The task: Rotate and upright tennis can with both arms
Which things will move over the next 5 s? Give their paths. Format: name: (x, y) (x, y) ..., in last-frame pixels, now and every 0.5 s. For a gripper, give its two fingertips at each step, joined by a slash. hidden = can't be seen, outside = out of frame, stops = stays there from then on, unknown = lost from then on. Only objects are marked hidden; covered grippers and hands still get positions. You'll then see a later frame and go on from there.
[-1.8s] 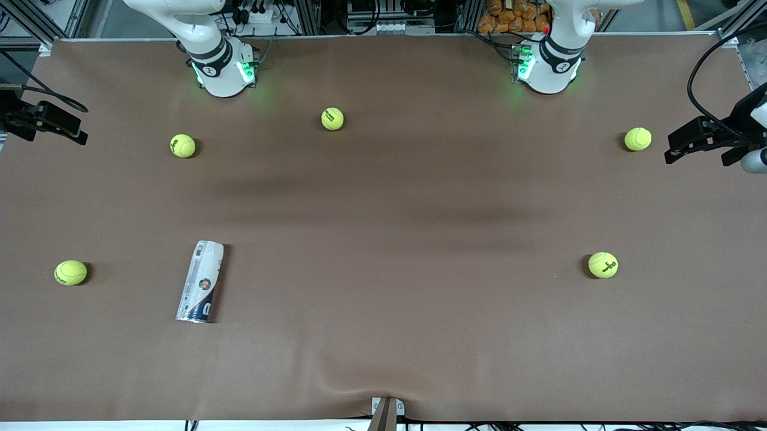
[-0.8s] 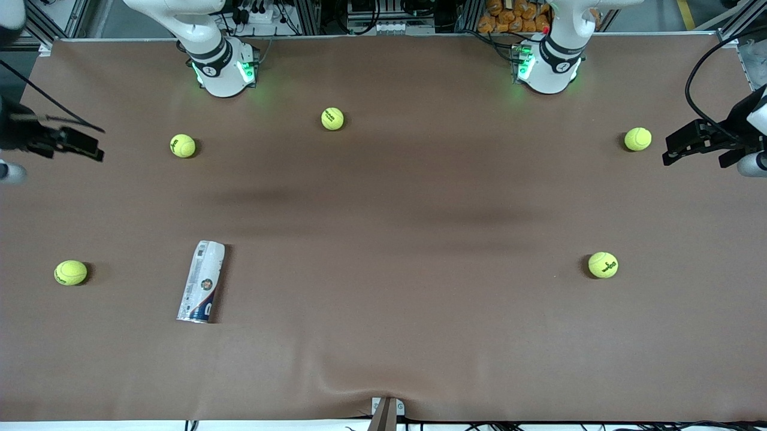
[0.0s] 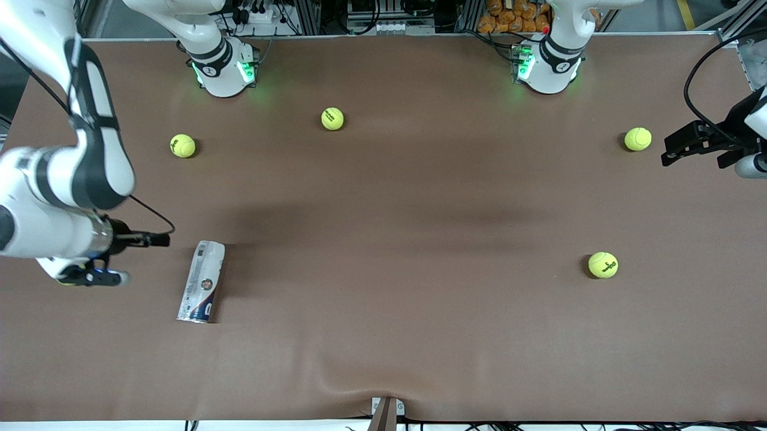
clear tennis ball can with white and blue label: (200, 281) (200, 281) (200, 281) (199, 282) (198, 283) (197, 286) (255, 271) (354, 228) (375, 219) (380, 223) (380, 225)
robot's left gripper: (665, 162)/(717, 163) (664, 162)/(716, 164) (663, 163)/(715, 164) (663, 163)/(714, 164) (663, 163)/(714, 164) (662, 163)/(714, 164) (662, 163)/(713, 164) (661, 164)/(712, 165) (657, 168)/(708, 169) (654, 170)/(704, 171) (643, 174)/(692, 177)
robot's right gripper: (129, 239)/(165, 241) (166, 266)/(198, 267) (179, 276)/(211, 277) (187, 274)/(218, 275) (193, 274)/(215, 275) (188, 281)/(213, 276) (241, 275)/(260, 255) (346, 241)/(350, 216) (371, 234)/(368, 212) stops

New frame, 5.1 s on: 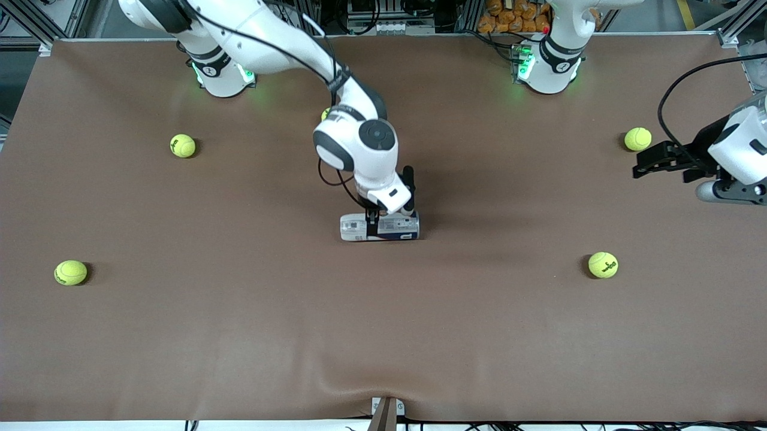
robot's left gripper: (634, 174)/(680, 178) (589, 192)/(622, 197) (551, 202)/(574, 209) (510, 215)/(527, 223) (467, 227)/(476, 236) (436, 229)/(443, 238) (423, 227)/(430, 233) (417, 225)/(423, 230) (409, 223)/(415, 227) (406, 224)/(410, 227) (405, 228)/(406, 228)
robot's right gripper: (371, 233)/(372, 204) (348, 211)/(361, 182) (238, 227)/(275, 204) (108, 226)/(156, 216) (59, 183)/(107, 182) (40, 158)/(88, 162) (27, 156)/(76, 160) (20, 147)/(70, 149) (15, 144)/(66, 146) stops

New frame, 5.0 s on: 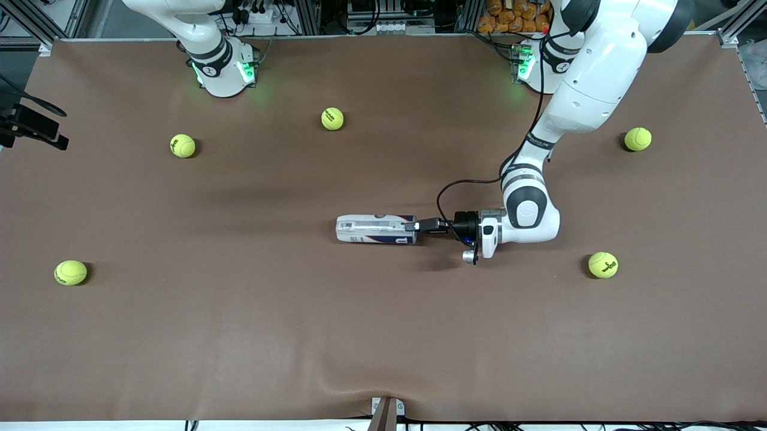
clear tennis ball can with white and blue label: (376, 229) (376, 226) (383, 225) (400, 223) (403, 217) (395, 209) (391, 212) (397, 210) stops
robot's left gripper: (405, 228)/(406, 228) (402, 231)/(402, 231) (409, 226)/(410, 226) (413, 225)/(415, 225) (400, 213)/(402, 212) (388, 201)/(389, 201) (384, 203)/(386, 203) (381, 206)/(387, 203) (367, 210)/(396, 198) (363, 206)/(399, 192) (410, 229)/(448, 215)

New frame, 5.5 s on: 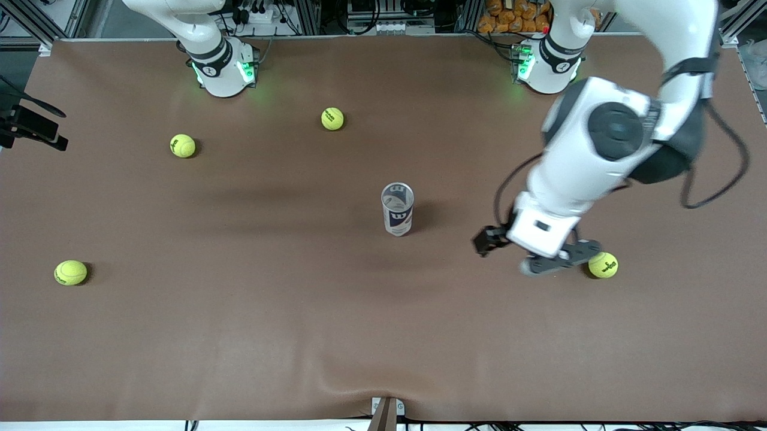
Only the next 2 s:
robot's left gripper: (487, 253)/(527, 242) (572, 248)/(615, 239) (648, 206)/(699, 198) (684, 144)/(739, 137) (681, 150)/(736, 145)

